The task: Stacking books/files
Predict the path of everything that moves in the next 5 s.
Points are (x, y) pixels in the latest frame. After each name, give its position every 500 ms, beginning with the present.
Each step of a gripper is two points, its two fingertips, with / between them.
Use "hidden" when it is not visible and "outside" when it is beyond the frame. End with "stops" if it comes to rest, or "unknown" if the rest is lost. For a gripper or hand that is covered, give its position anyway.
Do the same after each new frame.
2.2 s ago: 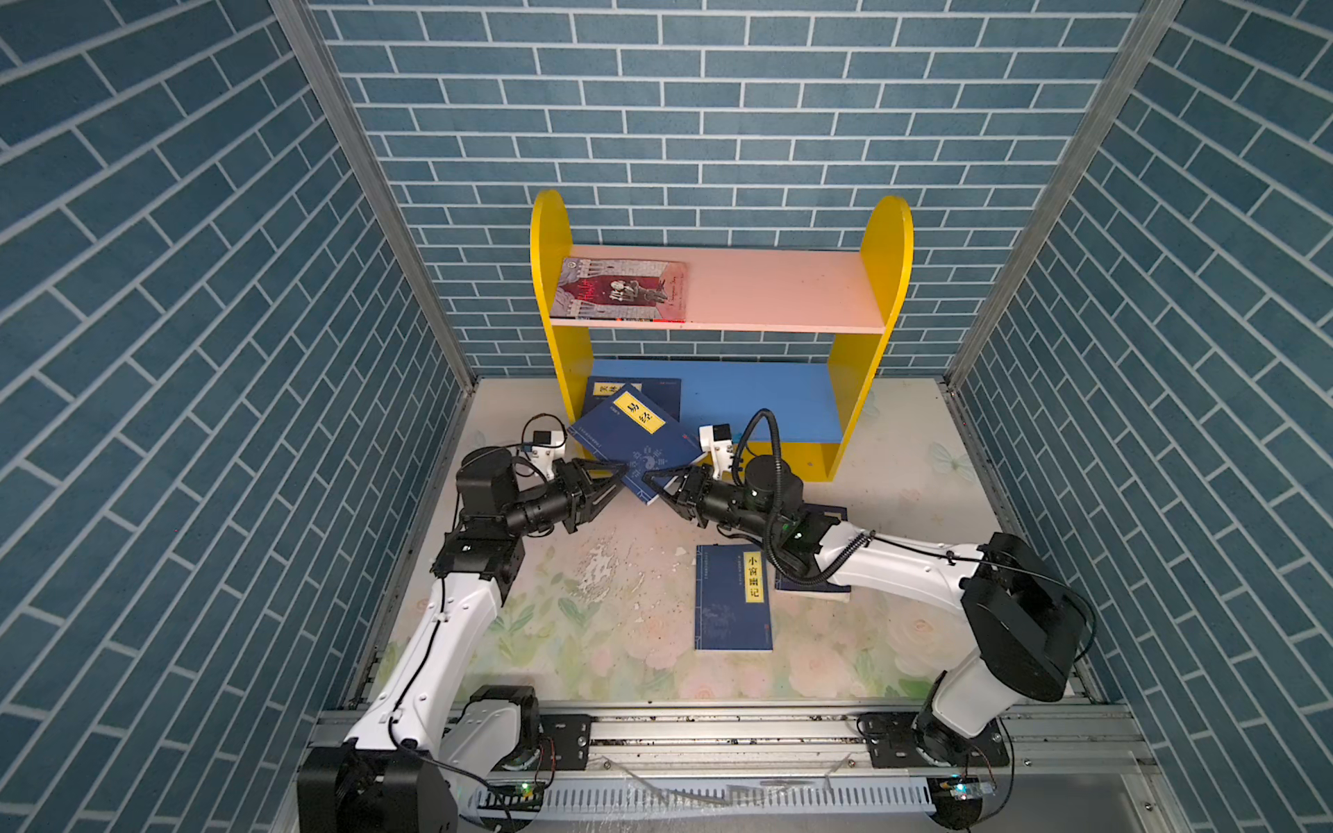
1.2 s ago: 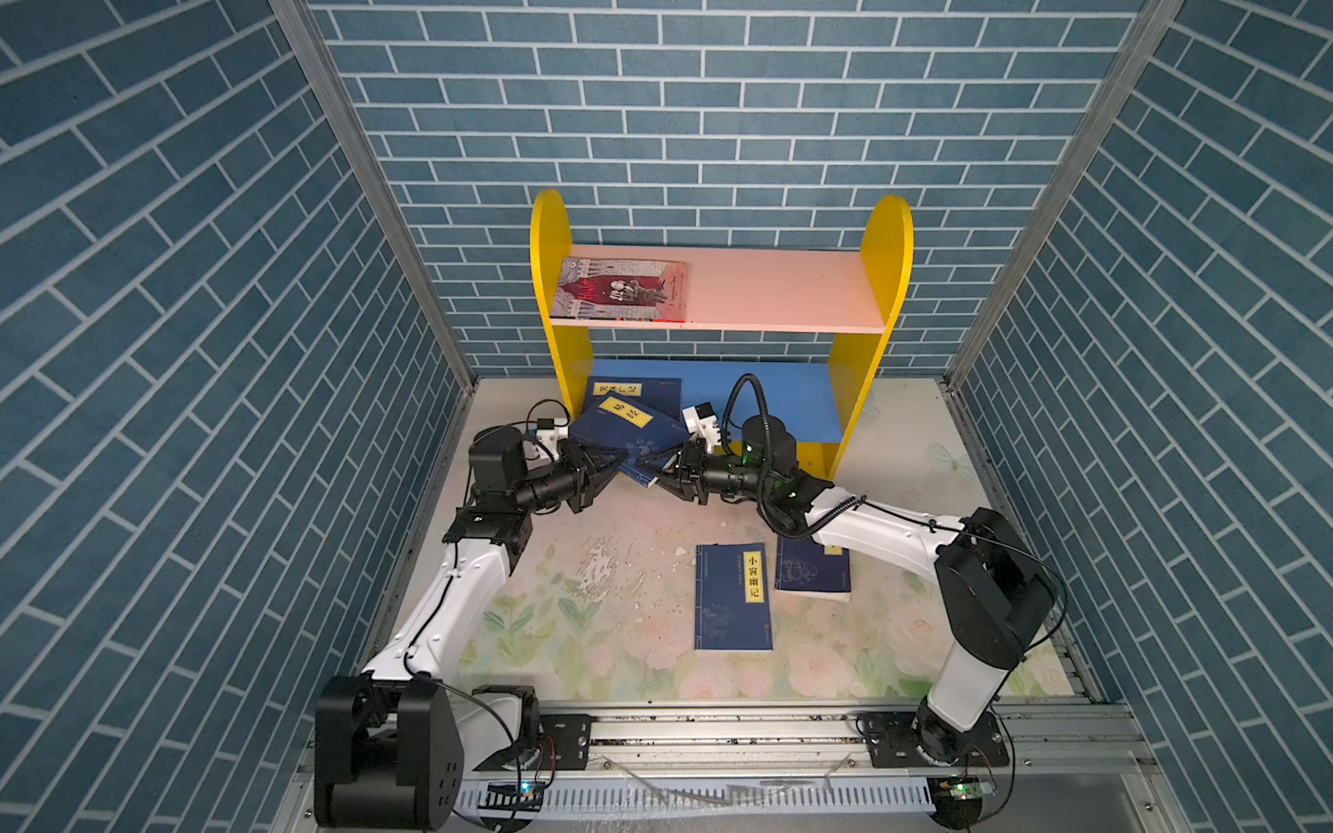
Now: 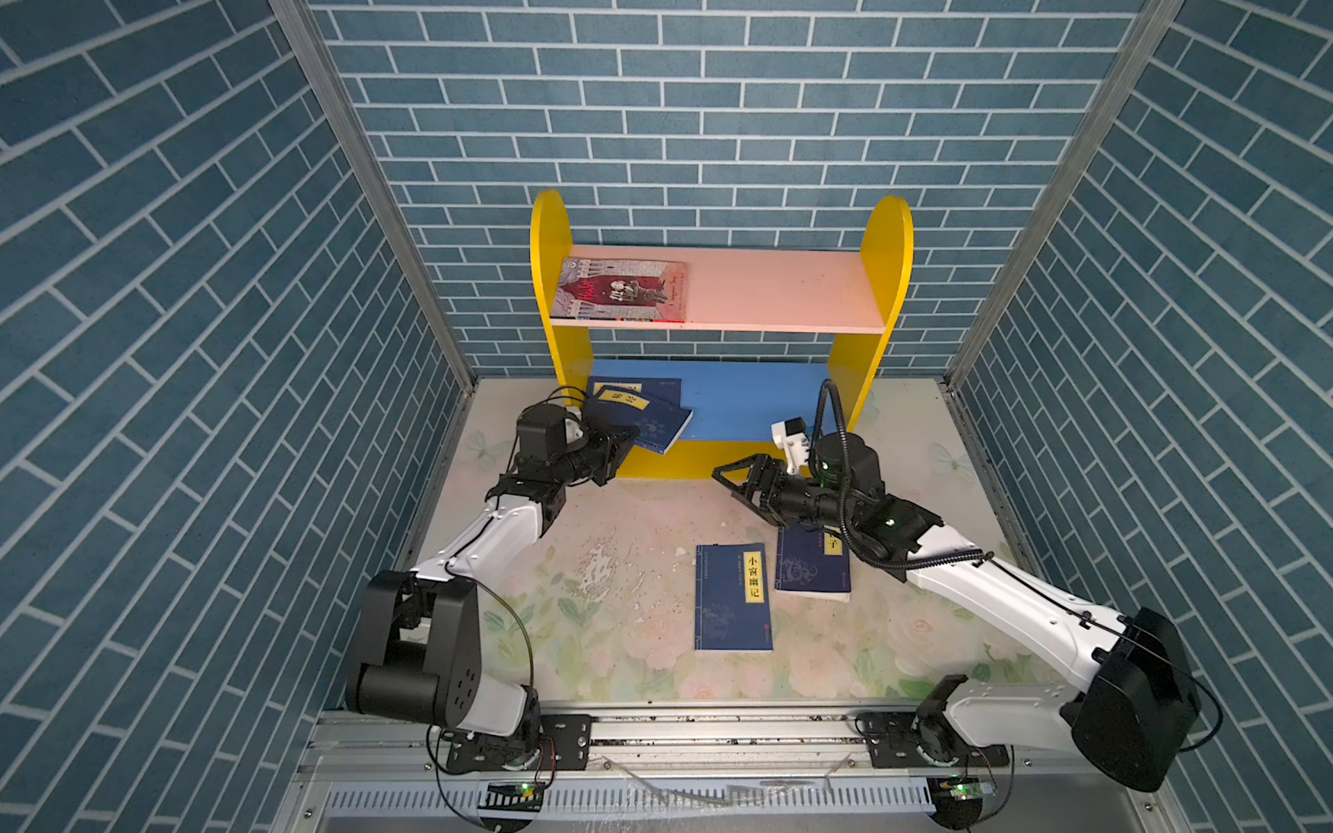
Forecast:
robot's left gripper: (638, 434)/(638, 429) (639, 422)/(639, 418) (641, 423)/(642, 419) (641, 425)/(642, 419) (641, 426)/(642, 420) (642, 427)/(643, 421) (642, 428)/(643, 419) (628, 456)/(632, 432) (585, 465)/(587, 440) (576, 456)/(576, 432) (575, 456)/(575, 431)
robot's right gripper: (715, 473)/(733, 490) (703, 468)/(722, 485) (700, 440)/(718, 458) (681, 414)/(694, 434) (674, 410)/(684, 430) (666, 415)/(675, 434) (665, 418)/(668, 425) (673, 415)/(674, 418) stops

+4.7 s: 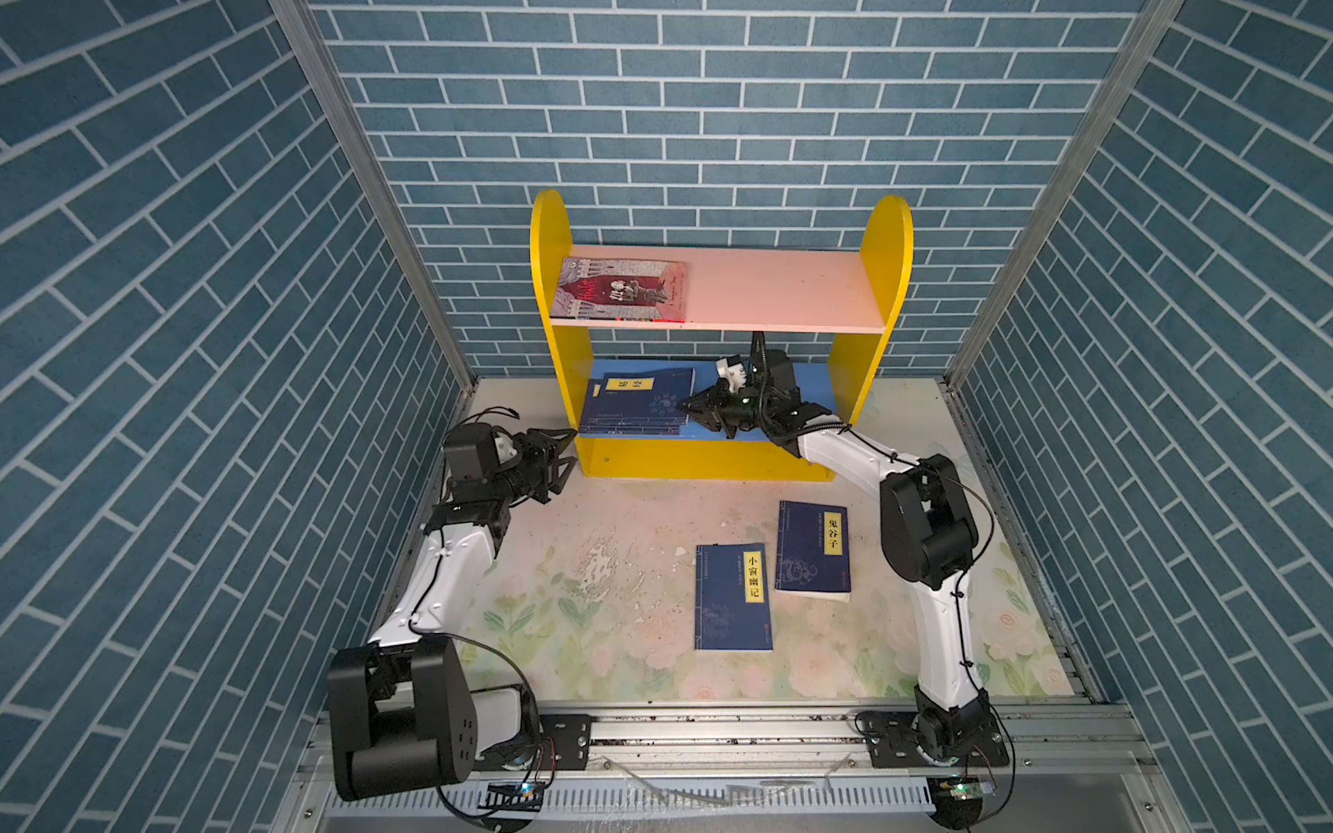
robot's left gripper: (575, 456)/(575, 431) (575, 455)/(575, 430) (575, 455)/(575, 429) (574, 454)/(573, 429) (574, 454)/(573, 428) (572, 453)/(571, 428) (570, 453)/(570, 427) (569, 452)/(568, 426) (569, 452)/(568, 426) (563, 453)/(571, 416) (589, 492)/(612, 464)
robot's right gripper: (677, 406)/(679, 408) (672, 408)/(674, 410) (668, 407)/(669, 409) (664, 408)/(671, 417) (667, 405)/(680, 417) (672, 405)/(686, 417) (670, 397)/(683, 407) (670, 394)/(679, 402) (668, 394)/(681, 405) (697, 405)/(715, 417) (749, 456)/(768, 468)

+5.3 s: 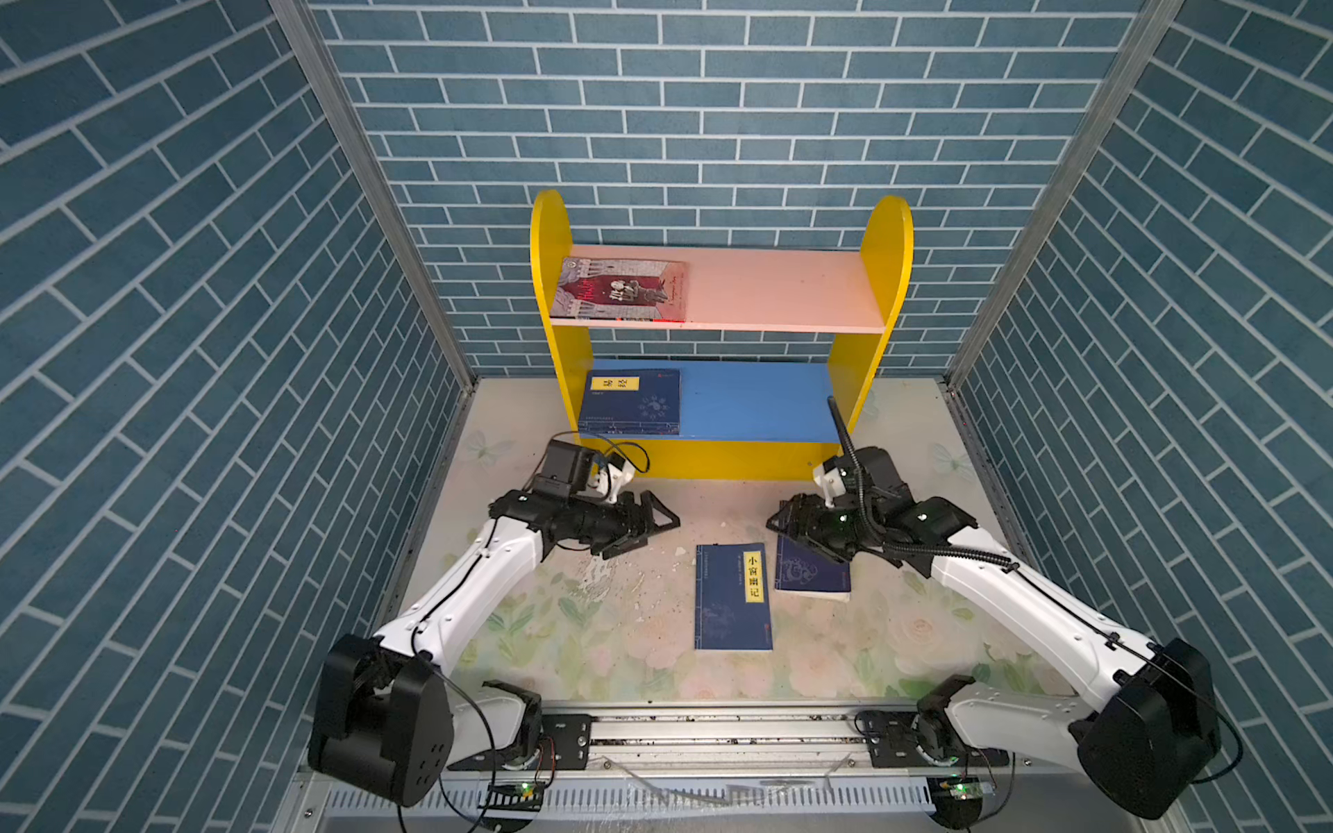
dark blue book with yellow label: (733, 596) (733, 596) (733, 596) (717, 591) (697, 587) (677, 584) stops
robot's left gripper: (650, 541)/(679, 523) (674, 584)/(706, 572) (679, 593)/(711, 582) (678, 601)/(710, 588) (671, 588)/(696, 568) (670, 581)/(692, 564) (635, 578)/(668, 567) (645, 594)/(676, 579) (658, 587)/(678, 568) (646, 584)/(658, 573) (657, 586)/(659, 584)
robot's right gripper: (768, 526)/(795, 542) (754, 591)/(788, 604) (744, 597)/(776, 609) (720, 582)/(748, 596) (712, 578)/(739, 591) (700, 577)/(724, 591) (699, 576)/(726, 589) (692, 571)/(718, 585) stops

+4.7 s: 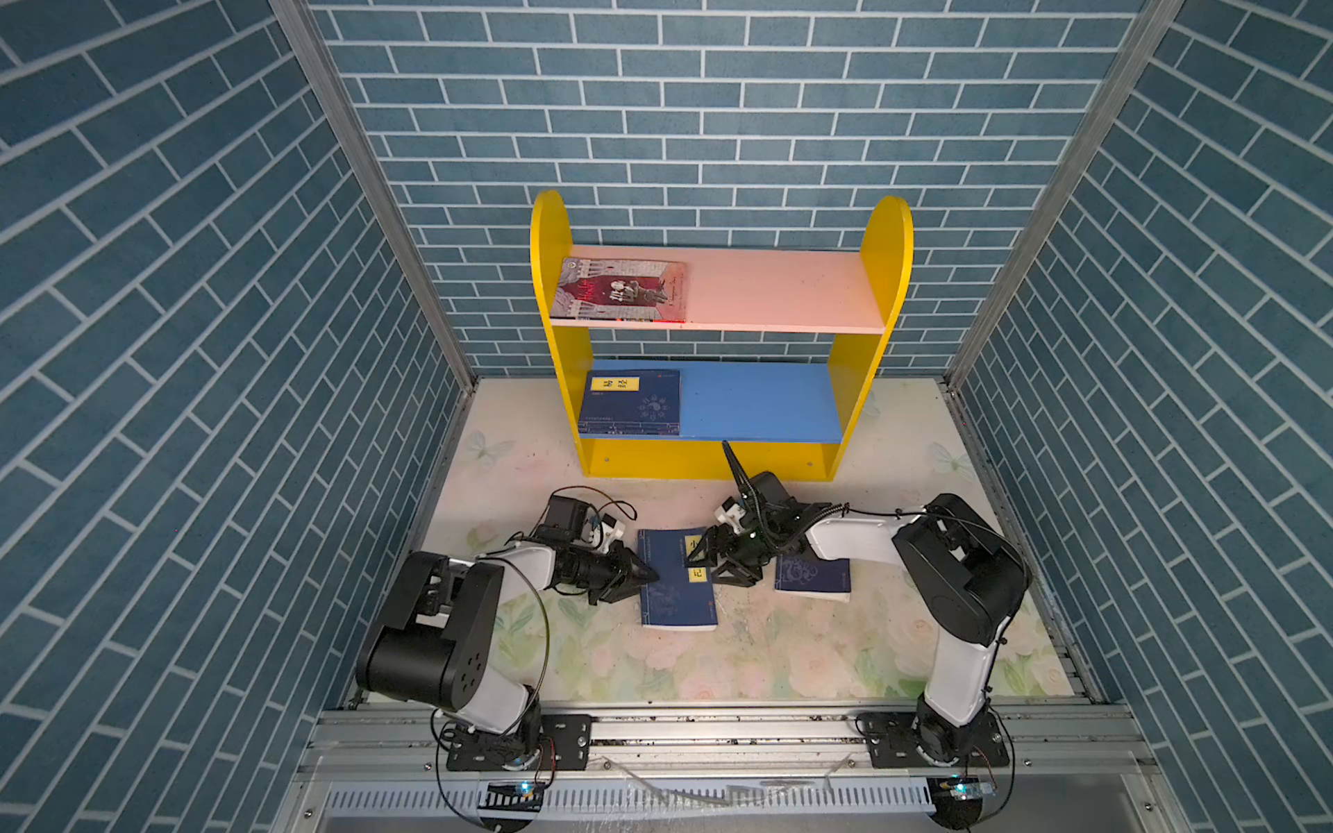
dark blue book with yellow label: (677, 577) (677, 570) (680, 534) (683, 496) (672, 464) (662, 433) (657, 423) (654, 423) (652, 423) (671, 408) (656, 412)
robot's left gripper: (651, 586)/(659, 578) (657, 579)/(659, 576) (662, 547)/(665, 546) (661, 501)/(662, 499) (648, 454)/(650, 451) (646, 439)/(647, 436) (645, 436)/(646, 433) (643, 436)/(644, 433) (639, 442)/(641, 435) (622, 461)/(628, 438) (627, 455)/(633, 431)
robot's right gripper: (687, 566)/(710, 581) (700, 563)/(725, 577) (754, 526)/(785, 543) (782, 501)/(806, 520) (713, 493)/(736, 511) (677, 464)/(695, 484) (670, 446)/(682, 466) (670, 445)/(679, 459) (674, 441)/(675, 444) (693, 421)/(694, 423) (683, 421)/(684, 424)

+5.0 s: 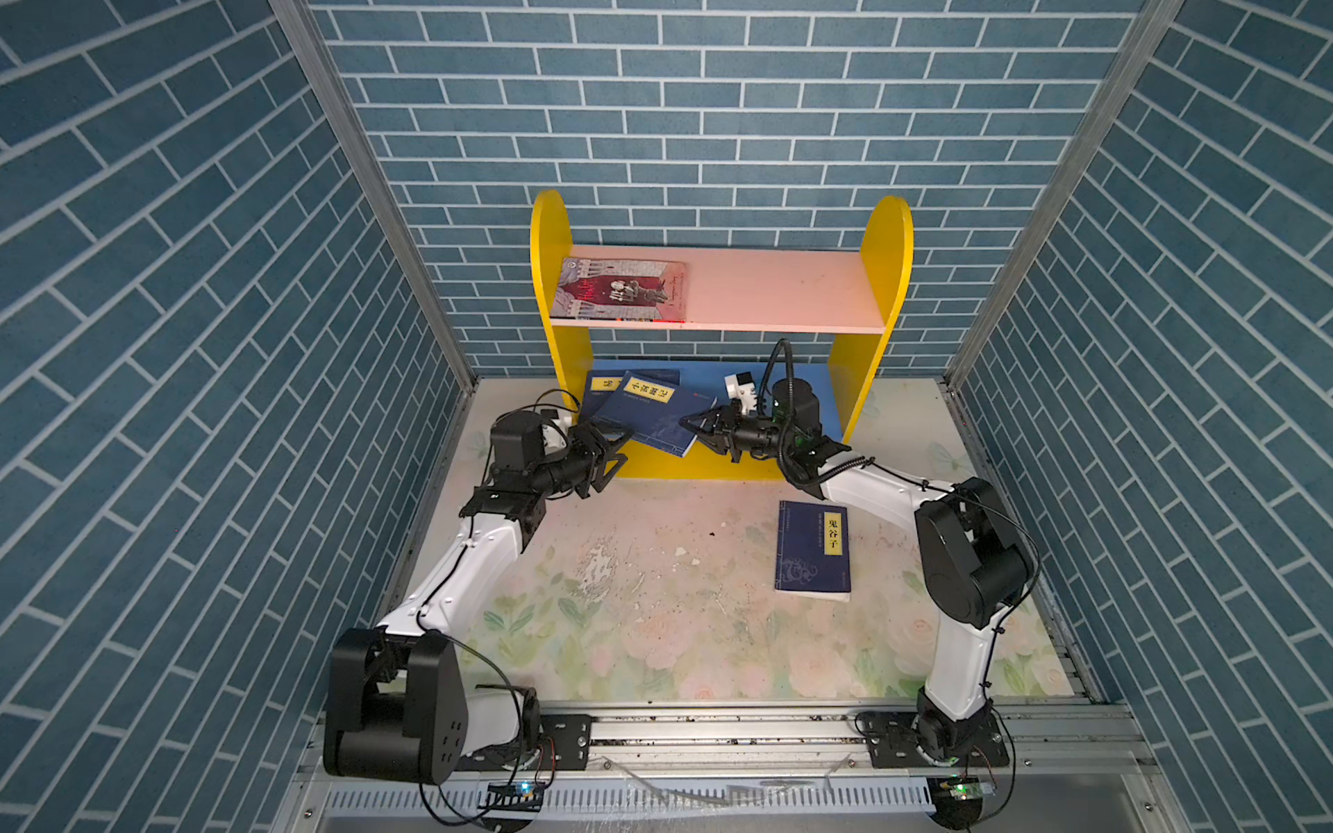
robot's left gripper: (627, 455)/(633, 431) (650, 440)/(657, 418) (658, 439)/(664, 418) (648, 446)/(657, 420) (649, 444)/(658, 416) (653, 430)/(659, 405) (655, 424)/(658, 410) (655, 416)/(656, 412) (653, 415)/(654, 410) (651, 422)/(653, 409) (612, 424)/(615, 398)
robot's right gripper: (683, 421)/(684, 424) (682, 410)/(683, 413) (682, 405)/(683, 408) (687, 396)/(687, 398) (688, 390)/(688, 393) (685, 395)/(685, 398) (680, 398)/(680, 402) (677, 397)/(677, 408) (672, 408)/(673, 423) stops

